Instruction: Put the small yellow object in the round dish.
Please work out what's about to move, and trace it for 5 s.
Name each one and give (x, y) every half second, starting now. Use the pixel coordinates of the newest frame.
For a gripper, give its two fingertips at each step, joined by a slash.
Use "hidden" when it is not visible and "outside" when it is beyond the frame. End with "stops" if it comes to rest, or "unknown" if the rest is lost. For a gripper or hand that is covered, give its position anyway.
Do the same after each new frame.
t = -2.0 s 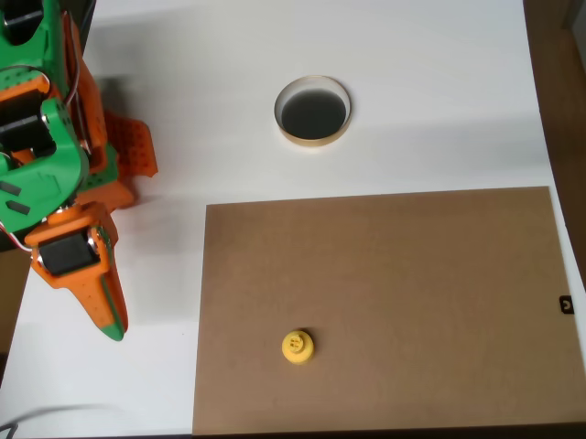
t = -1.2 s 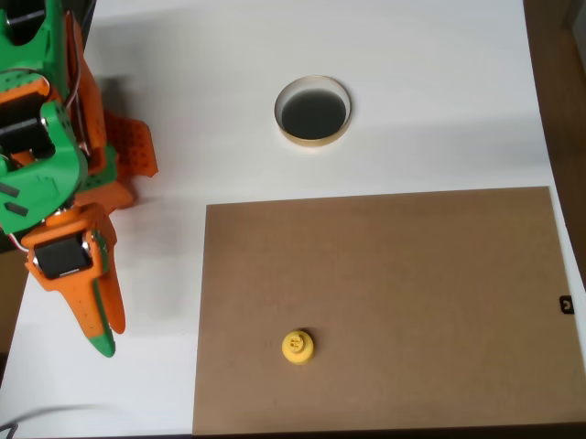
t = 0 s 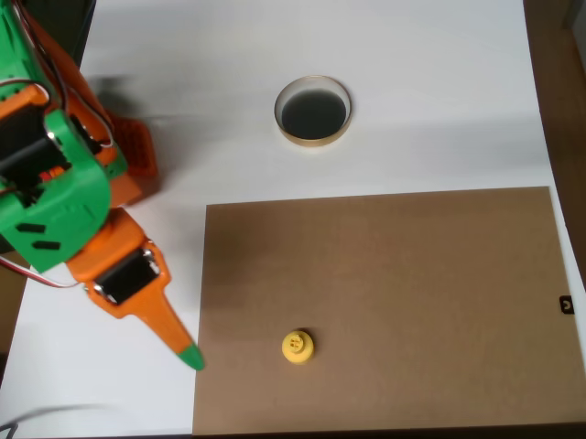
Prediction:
small yellow peg: (298, 347) (298, 347) (298, 347) hidden hidden hidden (319, 300) (336, 200) (319, 129) (311, 89) (309, 69)
gripper: (169, 328)/(196, 366) (208, 334)/(246, 379) (252, 328)/(299, 369) (278, 319)/(324, 352) (275, 341)/(306, 366) (288, 341)/(303, 353) (298, 313)/(315, 323) (327, 203)/(347, 204) (306, 132)/(325, 128) (288, 87)/(305, 81) (296, 80)/(313, 73)

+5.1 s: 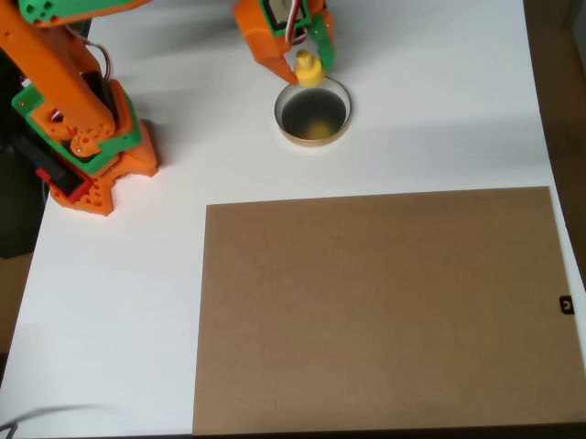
small yellow peg: (309, 69) (304, 86) (306, 91) (313, 98) (319, 103) (319, 103) hidden (319, 103) stops
gripper: (296, 81)/(313, 73) (291, 96)/(307, 90) (295, 99)/(311, 93) (291, 101)/(314, 90) (287, 102)/(323, 86) (294, 128)/(334, 109) (298, 212)/(344, 202) (287, 276)/(335, 276) (252, 337)/(294, 352) (179, 370)/(202, 400) (103, 362)/(99, 391)

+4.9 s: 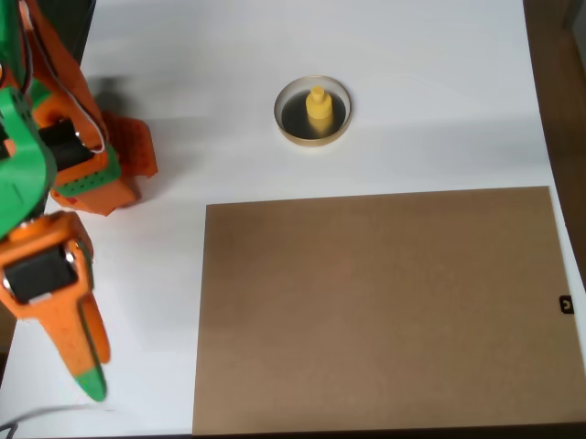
gripper: (111, 368)/(111, 399) (79, 338)/(62, 359) (72, 342)/(63, 356) (82, 341)/(82, 341) (81, 347)/(78, 352) (61, 362)/(61, 362) (61, 363)/(61, 363) (73, 359)/(73, 359) (88, 298)/(89, 298) stops

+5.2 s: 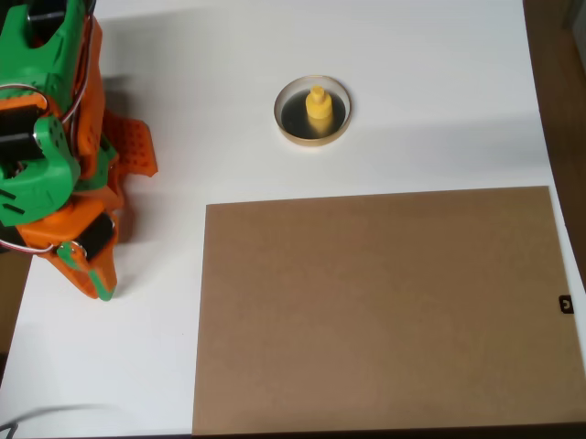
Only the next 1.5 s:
gripper: (97, 297)/(98, 297) (45, 346)/(45, 346) (42, 350)/(42, 350) (26, 350)/(26, 350)

